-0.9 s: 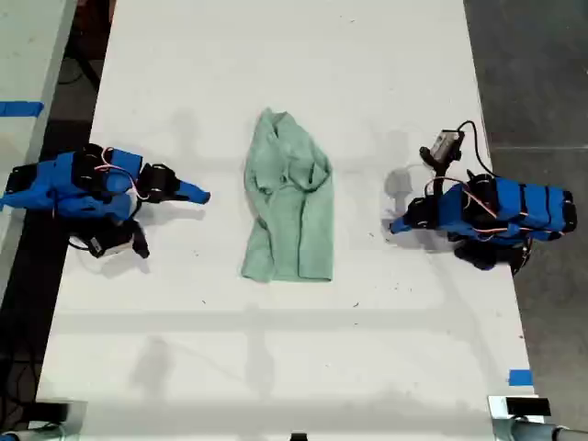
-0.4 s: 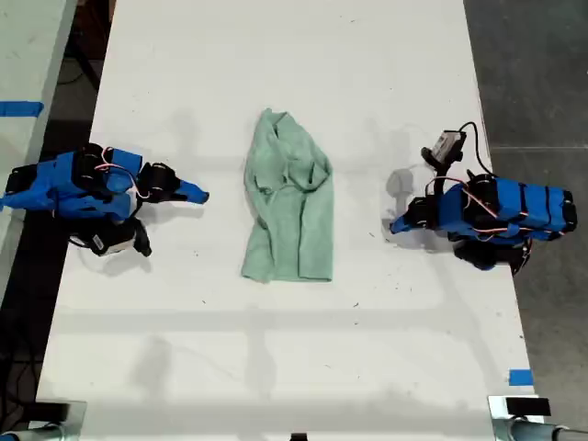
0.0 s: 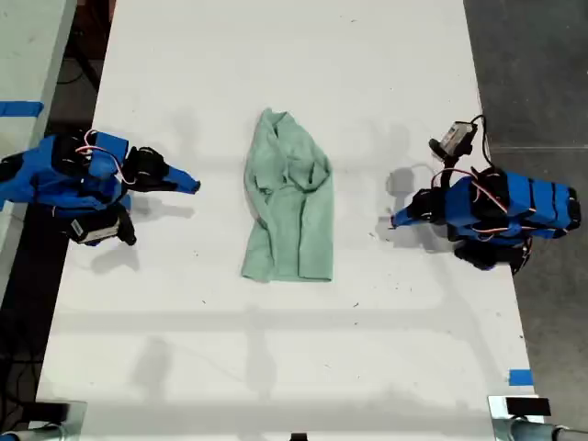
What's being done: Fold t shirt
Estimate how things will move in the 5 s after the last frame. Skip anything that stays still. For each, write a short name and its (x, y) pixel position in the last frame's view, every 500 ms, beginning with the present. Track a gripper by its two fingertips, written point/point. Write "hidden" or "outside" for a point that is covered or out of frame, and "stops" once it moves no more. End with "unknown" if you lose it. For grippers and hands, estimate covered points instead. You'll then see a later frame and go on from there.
green t-shirt: (288, 200) (288, 200) (288, 200) (288, 200) (287, 199) (285, 199) (280, 214) (276, 191) (275, 174) stops
robot's left gripper: (198, 194)/(198, 194) (227, 235)/(228, 235) (248, 268)/(260, 271) (250, 270)/(262, 274) (255, 265)/(256, 265) (255, 265)/(257, 266) (257, 283)/(258, 283) (252, 220)/(253, 220) (244, 131)/(245, 131) (246, 145)/(258, 145) (232, 89)/(240, 85)
robot's right gripper: (395, 224)/(396, 224) (361, 234)/(362, 235) (328, 257)/(336, 256) (328, 265)/(345, 261) (328, 265)/(345, 262) (316, 274)/(326, 272) (306, 284)/(309, 284) (284, 233)/(287, 232) (300, 157)/(302, 158) (322, 162)/(342, 166) (332, 140)/(353, 145)

